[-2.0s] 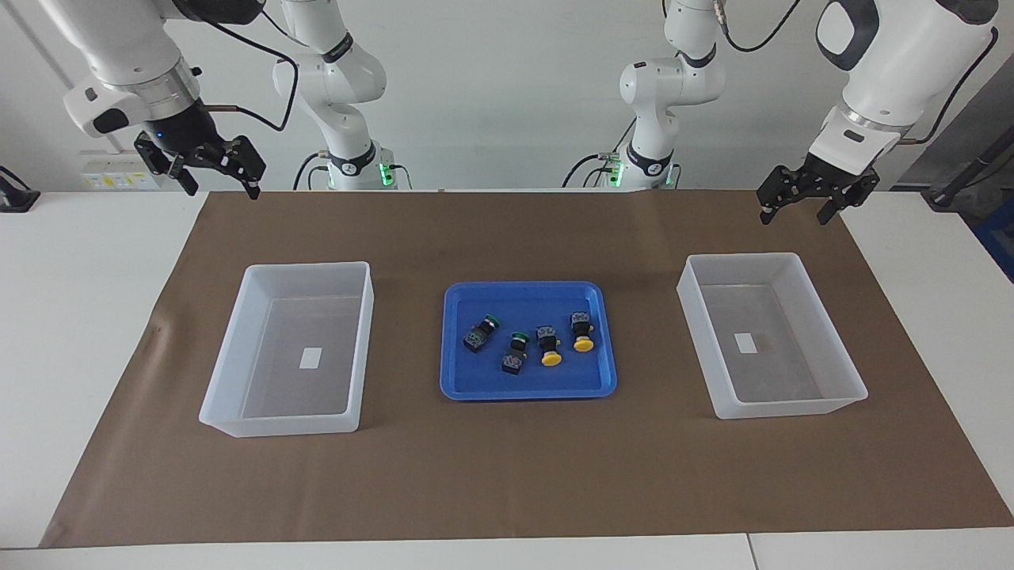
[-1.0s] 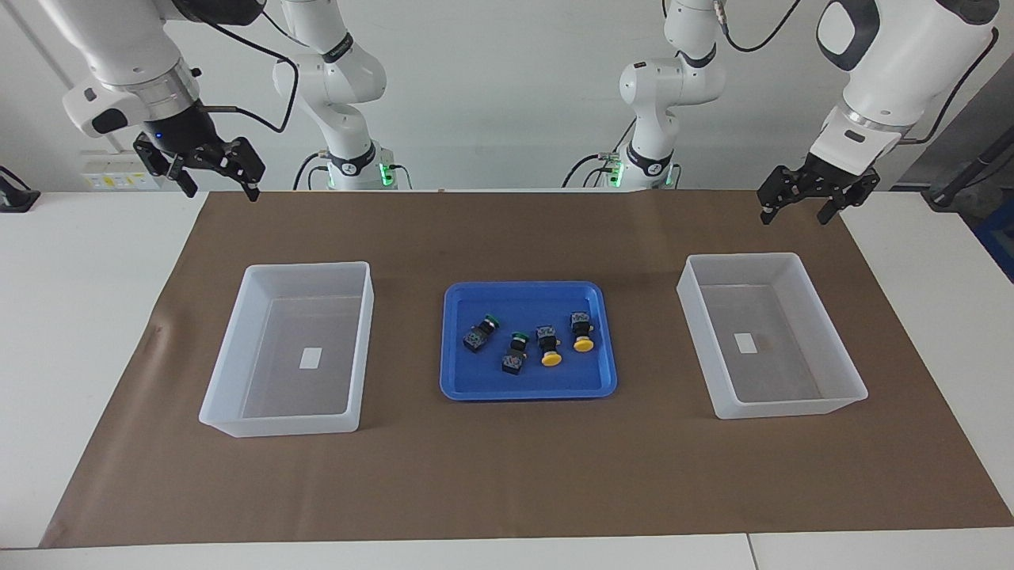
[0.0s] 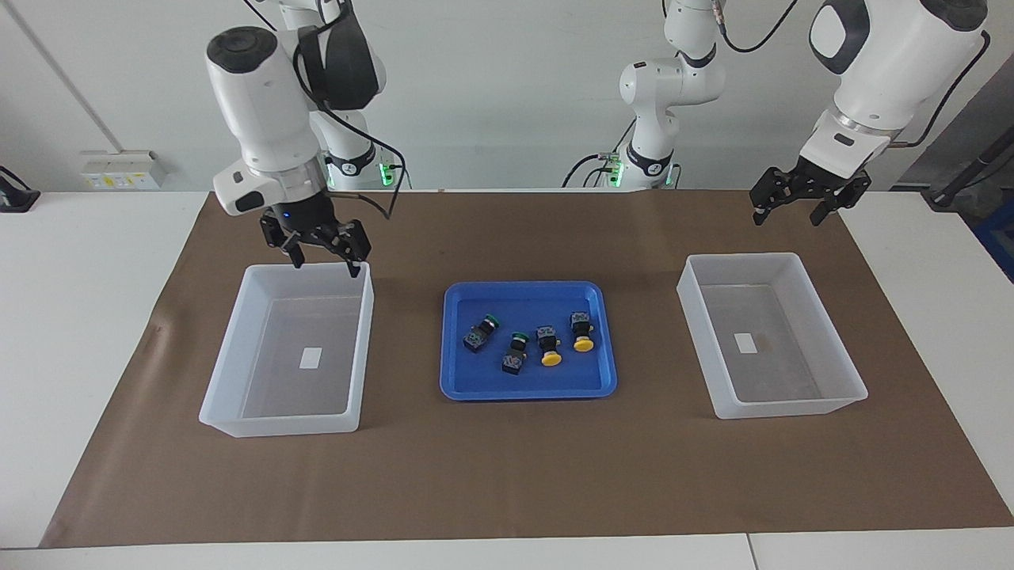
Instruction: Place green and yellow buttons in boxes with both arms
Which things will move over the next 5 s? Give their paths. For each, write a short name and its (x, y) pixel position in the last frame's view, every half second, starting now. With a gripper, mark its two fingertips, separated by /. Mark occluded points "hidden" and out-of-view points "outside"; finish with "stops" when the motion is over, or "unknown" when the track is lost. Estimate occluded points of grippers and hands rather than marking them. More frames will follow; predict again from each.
green push button: (480, 334) (480, 334) (480, 334) (480, 334) (480, 334) (479, 333) (465, 320) (369, 323) (292, 345) (279, 368) (290, 377)
yellow push button: (581, 332) (581, 332) (581, 332) (581, 332) (581, 332) (581, 332) (581, 332) (581, 332) (578, 335) (613, 326) (721, 334)
robot's left gripper: (760, 221)/(813, 221) (713, 238)/(766, 241) (650, 259)/(699, 262) (600, 289)/(646, 291) (576, 310)/(620, 312) (557, 324)/(593, 324) (559, 324)/(591, 323) (560, 323)/(589, 320) (565, 325)/(582, 323) (594, 317)/(612, 314) (706, 319)/(725, 317)
robot's right gripper: (310, 269)/(361, 278) (414, 312)/(458, 327) (455, 318)/(493, 338) (461, 323)/(494, 346) (464, 324)/(495, 347) (470, 332)/(486, 344) (460, 318)/(475, 328) (367, 316)/(386, 324) (277, 345)/(299, 346) (271, 369)/(293, 368) (283, 381)/(303, 380)

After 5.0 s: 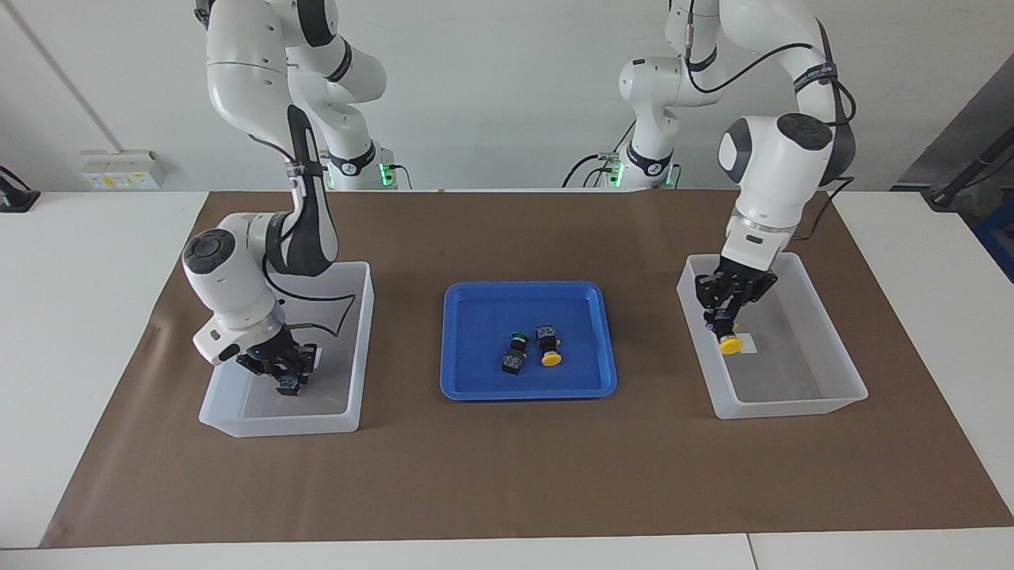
green push button: (515, 355) (515, 355) (515, 355) (515, 355) (515, 355) (515, 355) (511, 354) (477, 352) (361, 340) (314, 333) (318, 329)
yellow push button: (726, 334) (781, 355) (782, 379) (781, 389) (757, 382) stops
robot's left gripper: (710, 320)/(729, 317) (769, 342)/(788, 340) (767, 370)/(785, 368) (766, 380)/(784, 378) (764, 388)/(793, 384) (771, 375)/(814, 369) (749, 334)/(798, 331) (667, 316)/(717, 319) (576, 307)/(622, 311) (538, 326)/(581, 328) (532, 338)/(569, 339)
robot's right gripper: (283, 381)/(303, 380) (267, 371)/(314, 371) (343, 333)/(389, 339) (438, 323)/(479, 336) (481, 349)/(521, 362) (496, 346)/(536, 357) (495, 350)/(526, 359) (473, 350)/(491, 356) (349, 331)/(370, 334) (299, 335)/(320, 333) (310, 331)/(329, 330)

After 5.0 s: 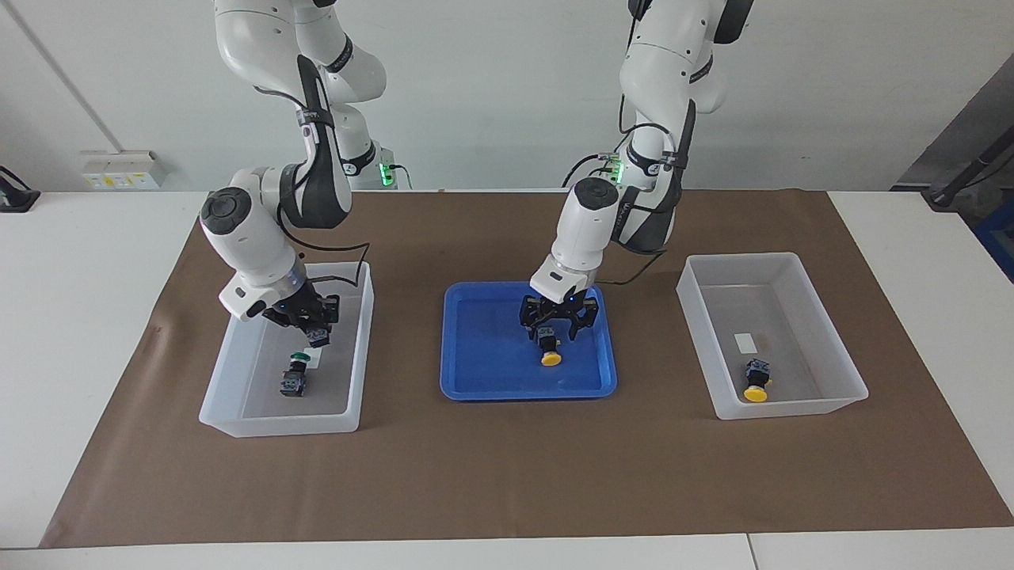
yellow push button: (548, 347) (551, 348) (635, 346) (723, 344) (777, 362) (804, 377) (791, 379) (786, 381) stops
robot's left gripper: (532, 338)/(569, 339) (540, 343)/(559, 343) (592, 342)/(611, 341) (707, 338)/(727, 335) (778, 353)/(802, 354) (796, 374)/(820, 376) (781, 376)/(804, 379) (777, 375)/(801, 381) (767, 370)/(811, 381) (761, 351)/(813, 365) (745, 285)/(796, 293)
robot's right gripper: (310, 331)/(329, 330) (311, 334)/(331, 332) (294, 331)/(339, 327) (265, 309)/(316, 306) (226, 260)/(281, 262) (186, 214)/(245, 217) (191, 202)/(251, 203) stops

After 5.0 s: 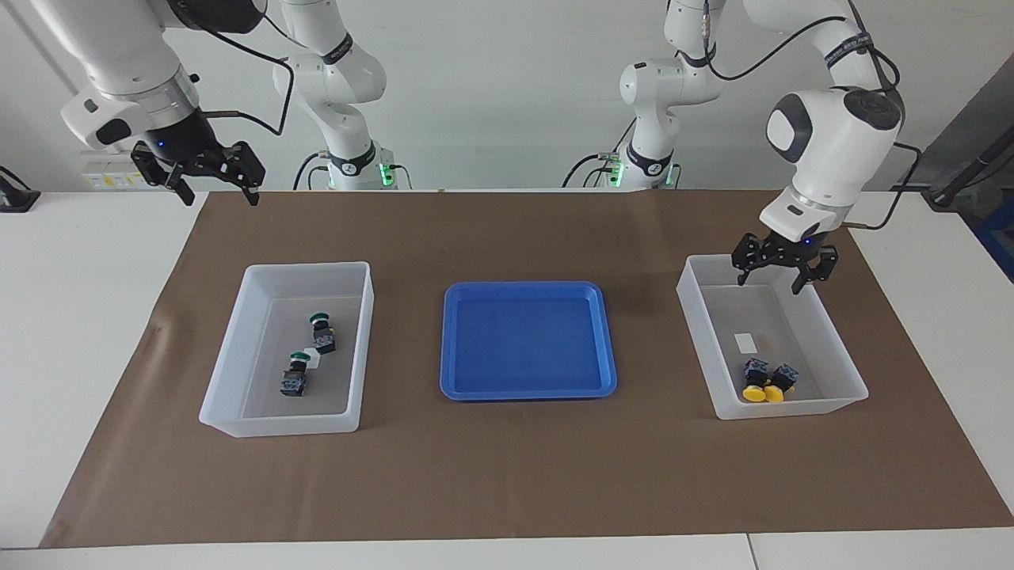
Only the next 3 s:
robot's left gripper: (744, 283)/(795, 290) (718, 243)/(767, 242) (744, 233)/(798, 232) (747, 210)/(800, 208) (759, 204)/(810, 199) (763, 206)/(813, 200) (760, 211)/(811, 208)

